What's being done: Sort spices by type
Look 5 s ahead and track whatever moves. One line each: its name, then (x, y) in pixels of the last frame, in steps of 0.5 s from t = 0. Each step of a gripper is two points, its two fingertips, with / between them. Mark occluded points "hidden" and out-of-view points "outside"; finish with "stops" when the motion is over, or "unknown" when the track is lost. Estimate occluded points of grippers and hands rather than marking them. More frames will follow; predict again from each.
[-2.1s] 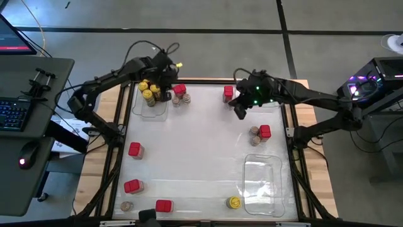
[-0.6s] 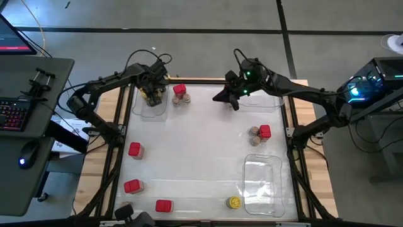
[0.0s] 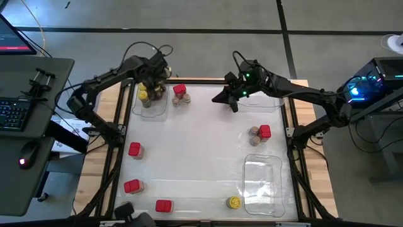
robot's left gripper: (154, 86)/(154, 86) (148, 84)/(148, 84) (150, 86)/(150, 86) (154, 86)/(154, 86) (156, 87)/(156, 87) (156, 78)/(156, 78) (164, 109)/(164, 109) (175, 133)/(175, 133) (178, 118)/(178, 118) (172, 117)/(172, 117) (173, 118)/(173, 118)
robot's right gripper: (212, 101)/(212, 101) (212, 101)/(212, 101) (212, 101)/(212, 101) (212, 101)/(212, 101) (212, 101)/(212, 101) (212, 101)/(212, 101) (212, 102)/(212, 102) (216, 128)/(216, 128) (227, 177)/(227, 177) (232, 202)/(232, 202) (237, 207)/(237, 207)

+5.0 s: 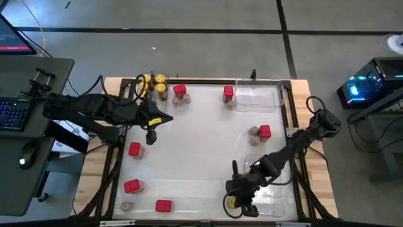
yellow-lidded spice jar: (234, 202) (233, 202) (217, 180) (203, 160) (195, 149) (187, 138) (186, 136) stops
robot's left gripper: (173, 118)/(173, 118) (173, 117)/(173, 117) (165, 123)/(165, 123) (162, 124)/(162, 124) (163, 124)/(163, 124) (174, 123)/(175, 126) (192, 117)/(192, 130) (187, 123)/(187, 137) (186, 126)/(188, 138) (183, 128)/(185, 141) (185, 130)/(186, 140)
robot's right gripper: (236, 207)/(236, 207) (236, 204)/(236, 204) (219, 183)/(219, 183) (200, 148)/(200, 148) (185, 135)/(185, 135) (200, 117)/(200, 117) (231, 121)/(231, 121) (233, 133)/(233, 133) stops

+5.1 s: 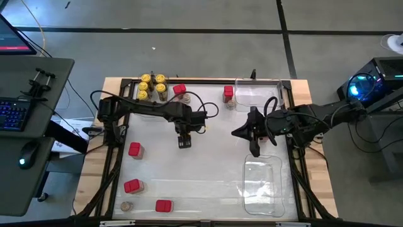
yellow-lidded spice jar: (185, 135) (167, 107) (154, 91) (157, 94) (159, 98) stops
robot's left gripper: (185, 132)/(185, 139) (172, 106)/(174, 113) (147, 84)/(153, 89) (155, 95)/(161, 98) (154, 98)/(161, 99) (156, 98)/(164, 100) (156, 93)/(164, 95) (151, 85)/(160, 89) (163, 92)/(169, 98) (169, 110)/(171, 120) (176, 102)/(178, 111)
robot's right gripper: (232, 133)/(232, 133) (232, 132)/(232, 132) (232, 132)/(232, 132) (232, 132)/(232, 132) (232, 132)/(232, 132) (232, 132)/(232, 132) (232, 132)/(232, 132) (232, 128)/(232, 128) (253, 119)/(256, 118) (259, 131)/(272, 129) (261, 134)/(273, 132)

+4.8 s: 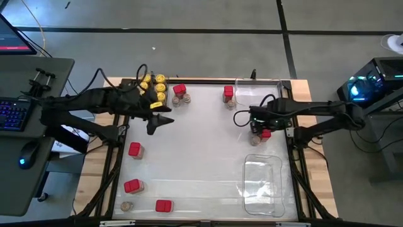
red-lidded spice container: (264, 133) (264, 134) (263, 134) (263, 128) (268, 102) (270, 92) (268, 96) stops
robot's left gripper: (172, 110)/(174, 119) (178, 87)/(181, 95) (176, 74)/(179, 82) (173, 73)/(176, 81) (173, 73)/(176, 81) (174, 76)/(177, 83) (174, 77)/(177, 84) stops
robot's right gripper: (260, 132)/(273, 130) (260, 138)/(271, 136) (258, 135)/(267, 132) (258, 132)/(266, 129) (264, 96)/(273, 95) (265, 93)/(273, 93) (263, 93)/(273, 94) (263, 88)/(273, 89) (250, 79)/(258, 80) (222, 88)/(222, 88) (227, 88)/(227, 88)

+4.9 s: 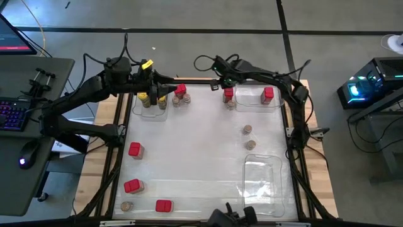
red-lidded spice container: (228, 94) (227, 95) (228, 118) (230, 134) (232, 136) (232, 136) (232, 136) (233, 136) (233, 136) (243, 114) (253, 92)
robot's right gripper: (224, 86)/(225, 86) (225, 91)/(225, 91) (217, 115)/(217, 115) (231, 133)/(231, 133) (238, 126)/(239, 125) (235, 129)/(243, 120) (235, 134)/(246, 129) (228, 135)/(238, 129) (227, 137)/(236, 131) (235, 136)/(241, 132) (252, 88)/(260, 86)

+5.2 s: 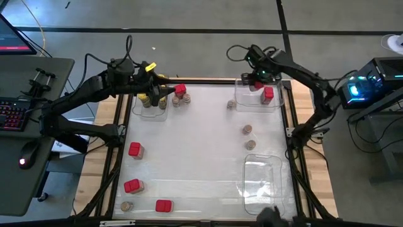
red-lidded spice container: (257, 83) (259, 87) (261, 91) (262, 94) stops
robot's left gripper: (171, 81)/(175, 88) (171, 81)/(175, 89) (171, 81)/(175, 89) (171, 81)/(175, 89) (171, 81)/(175, 89) (171, 81)/(175, 89) (165, 95)/(170, 101) (136, 130)/(146, 135) (131, 150)/(132, 151) stops
robot's right gripper: (253, 84)/(261, 83) (259, 95)/(267, 94) (259, 93)/(267, 92) (257, 93)/(267, 93) (257, 91)/(270, 91) (259, 95)/(266, 93) (238, 105)/(242, 102) (233, 101)/(240, 97) stops

